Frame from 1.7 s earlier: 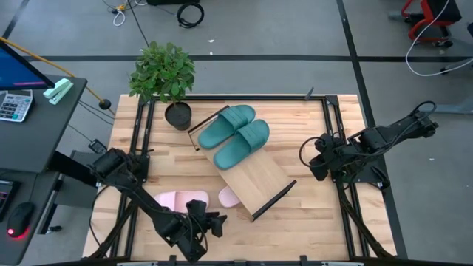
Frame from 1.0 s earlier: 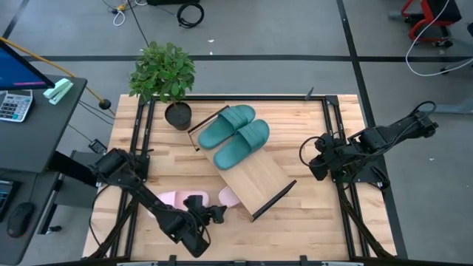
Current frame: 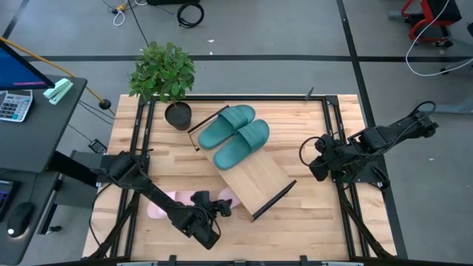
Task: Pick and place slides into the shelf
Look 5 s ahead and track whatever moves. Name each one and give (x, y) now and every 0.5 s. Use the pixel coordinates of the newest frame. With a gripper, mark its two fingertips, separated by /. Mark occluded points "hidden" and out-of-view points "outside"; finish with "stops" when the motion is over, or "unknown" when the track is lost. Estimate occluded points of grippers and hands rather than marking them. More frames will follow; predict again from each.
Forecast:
pink slide sandal: (245, 186) (243, 187) (241, 188) (222, 192) (204, 195) (202, 175) (213, 157) (224, 139) (224, 140) (224, 139) (229, 137)
robot's left gripper: (220, 201)/(231, 199) (223, 197)/(231, 196) (222, 205)/(225, 205) (207, 208)/(209, 209) (195, 206)/(197, 205) (184, 173)/(187, 172) (201, 154)/(202, 153) (203, 149)/(204, 148) stops
robot's right gripper: (310, 165)/(312, 164) (310, 166)/(312, 164) (310, 165)/(312, 163) (310, 165)/(312, 163) (309, 166)/(311, 164) (299, 168)/(299, 165) (281, 165)/(281, 160) (266, 151)/(266, 143) (256, 143)/(255, 133) (249, 140)/(250, 130) (250, 136)/(250, 133)

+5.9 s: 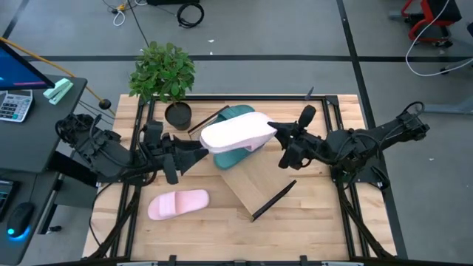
pink slide sandal: (239, 132) (255, 117) (271, 103) (275, 118) (269, 138) (270, 140) (268, 139) (260, 141) (258, 155) (267, 165) (271, 173)
robot's left gripper: (205, 143)/(209, 150) (199, 136)/(205, 147) (189, 134)/(196, 145) (176, 127)/(183, 138) (176, 125)/(183, 136) (186, 127)/(194, 136) stops
robot's right gripper: (267, 127)/(268, 124) (276, 131)/(277, 128) (282, 129)/(284, 127) (274, 146)/(275, 146) (266, 167)/(266, 167) (262, 163)/(263, 163) (265, 167)/(266, 168) (252, 165)/(253, 165) (262, 176)/(263, 177) (275, 192)/(276, 192) (278, 192)/(280, 192)

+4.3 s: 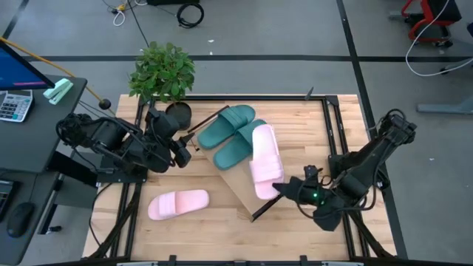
pink slide sandal: (266, 162) (269, 170) (271, 175) (272, 172) (273, 174) (276, 170) (278, 171) (275, 174) (267, 175) (259, 177) (256, 177)
robot's right gripper: (273, 183)/(274, 183) (278, 190)/(279, 190) (278, 194)/(279, 195) (281, 191)/(282, 191) (282, 194)/(283, 194) (284, 188)/(286, 188) (283, 193)/(287, 193) (278, 191)/(282, 191) (271, 191)/(276, 190) (260, 191)/(266, 191) (258, 197)/(264, 196)

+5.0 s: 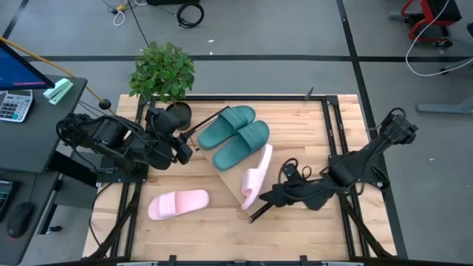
robot's right gripper: (258, 197)/(264, 196) (266, 188)/(267, 179) (272, 180)/(270, 170) (288, 165)/(280, 156) (278, 158)/(268, 151) (270, 159)/(261, 153) (268, 154)/(265, 151) (274, 156)/(271, 153) (274, 158)/(273, 155) (284, 165)/(283, 161) (280, 172)/(279, 169)

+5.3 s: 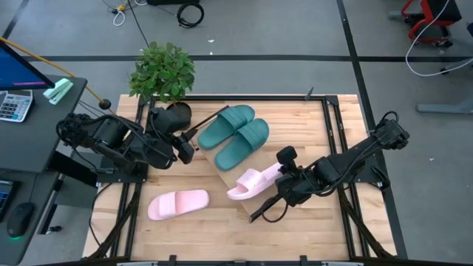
robot's left gripper: (190, 123)/(198, 130) (190, 123)/(198, 130) (190, 123)/(198, 130) (190, 123)/(198, 130) (189, 146)/(196, 151) (165, 200)/(173, 202) (146, 205)/(154, 207) (174, 202)/(180, 206) (188, 213)/(192, 215) (207, 225)/(207, 230) (210, 243)/(210, 244)
robot's right gripper: (280, 175)/(279, 171) (285, 186)/(280, 177) (285, 189)/(278, 176) (282, 179)/(281, 170) (289, 163)/(289, 163) (292, 163)/(292, 161) (292, 161)/(292, 159) (287, 161)/(288, 159) (280, 160)/(281, 158) (285, 160)/(285, 158) (285, 160)/(285, 158)

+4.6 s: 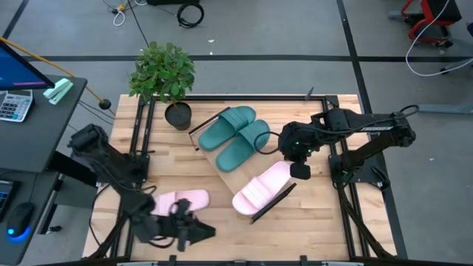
robot's left gripper: (214, 231)/(214, 235) (203, 239)/(203, 240) (183, 224)/(183, 224) (170, 212)/(170, 212) (163, 211)/(163, 211) (157, 210)/(157, 210) (158, 216)/(158, 216) (162, 240)/(162, 240) (161, 241)/(161, 241) (162, 230)/(162, 230) (171, 187)/(171, 187)
robot's right gripper: (285, 160)/(285, 158) (283, 160)/(283, 158) (276, 159)/(277, 157) (273, 157)/(273, 155) (271, 155)/(272, 154) (271, 154)/(272, 153) stops

